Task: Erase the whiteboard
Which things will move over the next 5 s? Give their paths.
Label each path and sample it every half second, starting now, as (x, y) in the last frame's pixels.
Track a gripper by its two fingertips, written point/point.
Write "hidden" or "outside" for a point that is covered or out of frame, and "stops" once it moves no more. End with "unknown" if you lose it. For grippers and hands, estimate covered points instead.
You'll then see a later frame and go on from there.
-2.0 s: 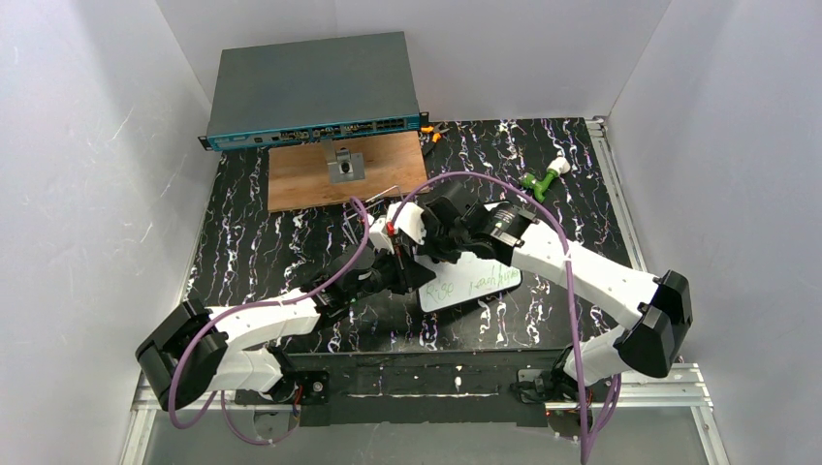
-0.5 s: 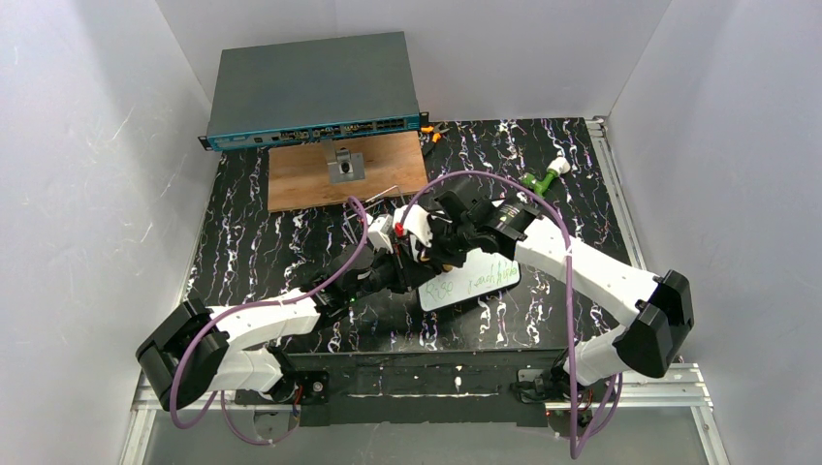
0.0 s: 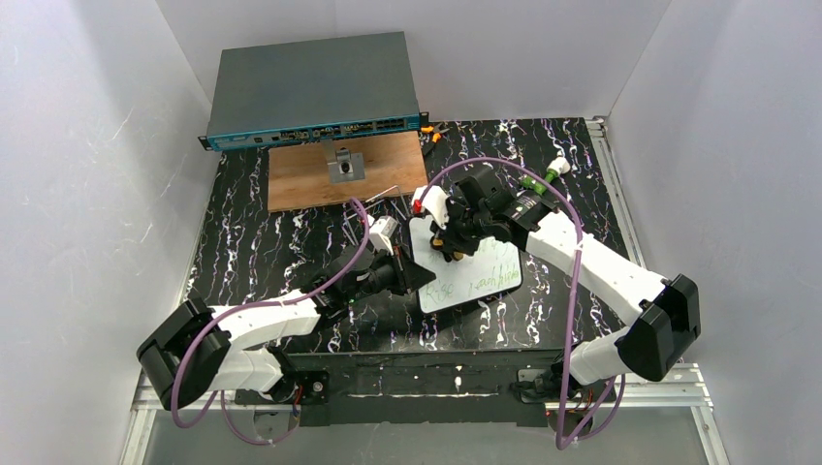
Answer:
yellow and black eraser: (446, 247) (442, 253) (444, 247) (448, 240) (451, 237) (456, 231) (454, 234) (456, 244) (460, 243) stops
robot's right gripper: (445, 246)/(445, 246) (440, 252)/(440, 252) (441, 251)/(441, 251) (452, 229)/(452, 229) (440, 254)/(440, 254) (458, 227)/(458, 227) (453, 234)/(453, 234) (456, 244)/(456, 244) (461, 240)/(461, 240) (457, 251)/(457, 251) (466, 240)/(466, 240)

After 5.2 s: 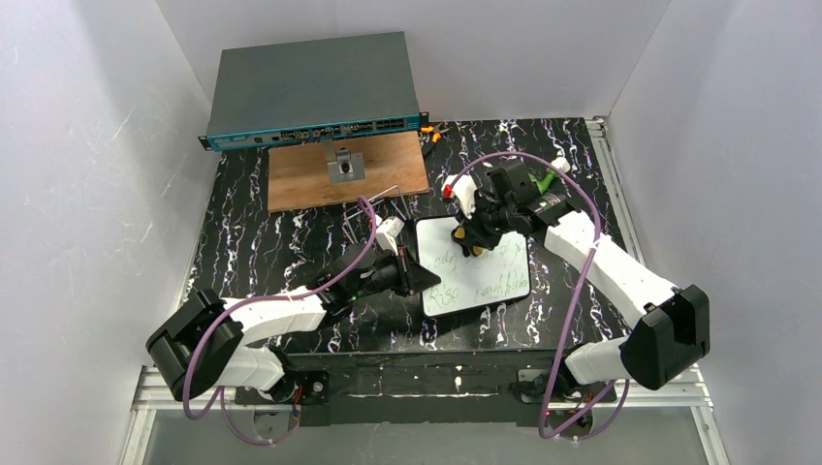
robot's right gripper: (466, 240)/(466, 240) (461, 244)/(461, 244) (461, 246)/(461, 246) (461, 239)/(461, 239) (474, 232)/(474, 232) (461, 238)/(461, 238) (472, 224)/(472, 224) (457, 243)/(457, 243) (458, 245)/(458, 245) (473, 245)/(473, 245) (465, 256)/(465, 256)

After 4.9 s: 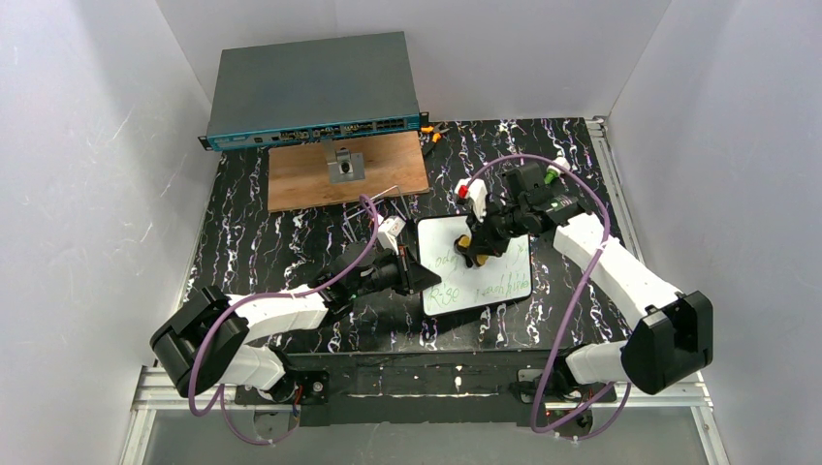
yellow and black eraser: (471, 250) (478, 246) (474, 244) (480, 247) (480, 243) (474, 232) (470, 243) (472, 245) (476, 253) (480, 224) (479, 243)
robot's right gripper: (469, 250)/(469, 250) (475, 247)/(475, 247) (473, 243)/(473, 243) (477, 251)/(477, 251) (469, 253)/(469, 253) (467, 232)/(467, 232) (468, 246)/(468, 246) (478, 234)/(478, 234) (473, 253)/(473, 253) (482, 224)/(482, 224) (480, 246)/(480, 246)

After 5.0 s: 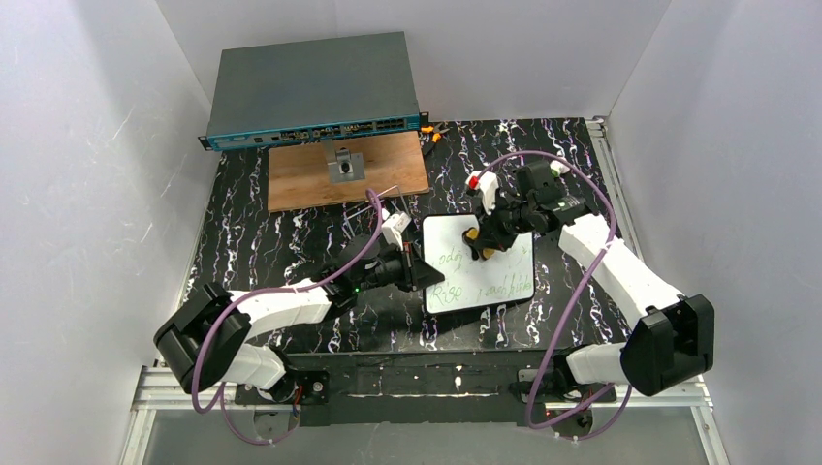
yellow and black eraser: (479, 243) (489, 242) (494, 231) (494, 240) (490, 224) (492, 220) (495, 224) (499, 227) (491, 237) stops
robot's right gripper: (477, 242)/(477, 242) (492, 238)/(492, 238) (489, 231)/(489, 231) (493, 240)/(493, 240) (483, 219)/(483, 219) (495, 242)/(495, 242) (490, 225)/(490, 225) (508, 230)/(508, 230) (481, 244)/(481, 244) (495, 229)/(495, 229) (488, 252)/(488, 252)

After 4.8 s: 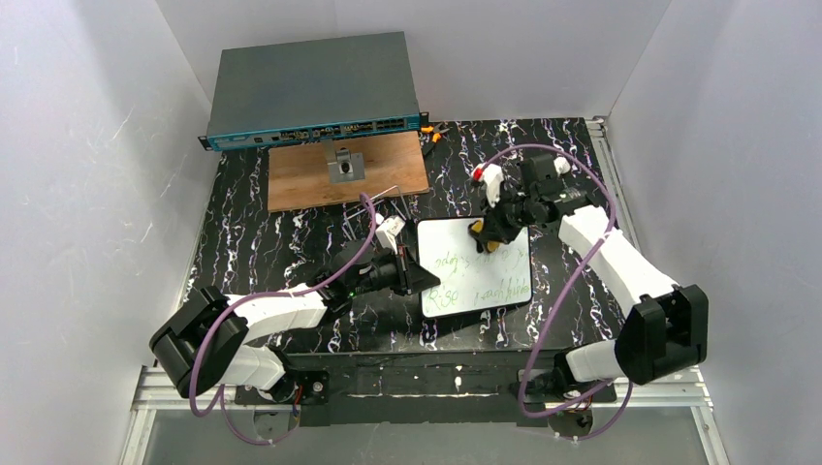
yellow and black eraser: (484, 236) (497, 241) (480, 243) (487, 231) (490, 233) (492, 238) (492, 237) (491, 237) (495, 237) (499, 246) (504, 239)
robot's right gripper: (482, 236)/(482, 236) (494, 241)/(494, 241) (478, 240)/(478, 240) (494, 240)/(494, 240) (481, 234)/(481, 234) (495, 234)/(495, 234) (481, 239)/(481, 239) (498, 227)/(498, 227) (486, 256)/(486, 256) (495, 224)/(495, 224) (477, 243)/(477, 243)

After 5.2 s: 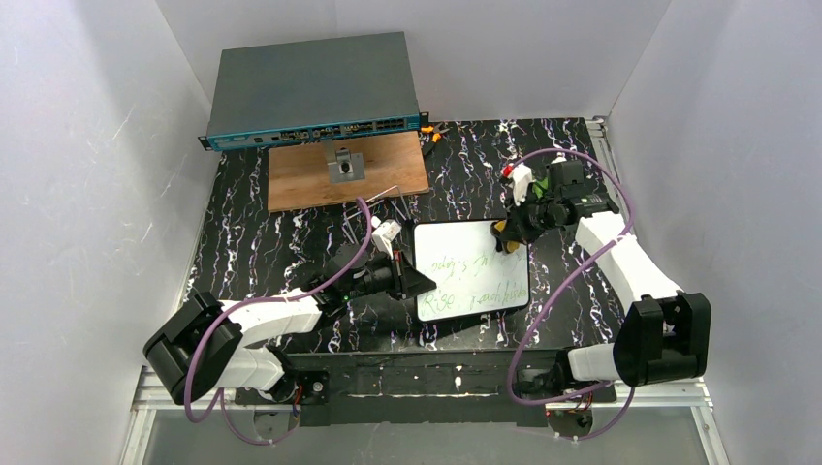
yellow and black eraser: (506, 236) (487, 254) (493, 253) (487, 244) (494, 256) (504, 241) (512, 234) (498, 244) (509, 242) stops
robot's right gripper: (502, 236)/(502, 236) (481, 249)/(481, 249) (493, 254)/(493, 254) (486, 238)/(486, 238) (492, 255)/(492, 255) (498, 228)/(498, 228) (507, 236)/(507, 236) (496, 241)/(496, 241) (505, 243)/(505, 243) (503, 230)/(503, 230) (508, 247)/(508, 247)

